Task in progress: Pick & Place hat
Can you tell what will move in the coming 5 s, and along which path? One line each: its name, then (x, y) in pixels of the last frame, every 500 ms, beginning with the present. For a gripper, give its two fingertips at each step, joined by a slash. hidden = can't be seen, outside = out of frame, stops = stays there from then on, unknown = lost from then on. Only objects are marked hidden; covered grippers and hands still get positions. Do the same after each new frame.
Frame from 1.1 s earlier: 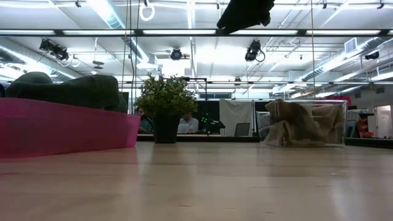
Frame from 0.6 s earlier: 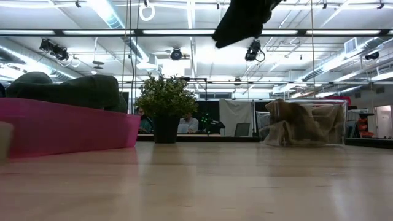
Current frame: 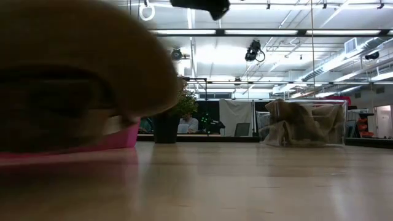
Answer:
tan baseball cap: (71, 77) (167, 96) (178, 104) (220, 70) (285, 70) (302, 102) (303, 107) (304, 104) stops
robot's left gripper: (45, 46)/(45, 45) (156, 57)/(156, 57) (164, 63)/(163, 63) (173, 51)/(173, 48) (174, 50)/(176, 47) (175, 52)/(178, 49) (176, 54)/(179, 51) (164, 21)/(166, 15) (120, 1)/outside (90, 28)/(90, 23) (84, 20)/(81, 13)
robot's right gripper: outside/(175, 4) (156, 35)/(153, 45) (183, 85)/(181, 90) (211, 69)/(211, 70) (281, 56)/(281, 56) (289, 101)/(290, 101) (289, 112)/(294, 112) (275, 63)/(282, 65) (274, 20)/(277, 25) (303, 12)/(300, 20) outside

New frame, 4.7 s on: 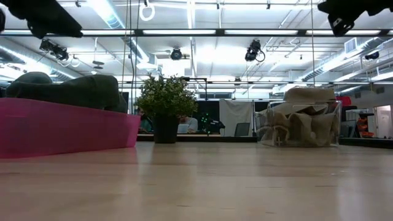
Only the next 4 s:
robot's left gripper: (83, 35)/(82, 29) (86, 16)/(83, 9) (95, 20)/(91, 14) (91, 31)/(88, 26) (92, 38)/(86, 33) (82, 38)/(72, 34) stops
robot's right gripper: outside/(316, 8) outside outside (350, 4)/(339, 12) (353, 20)/(340, 28) stops

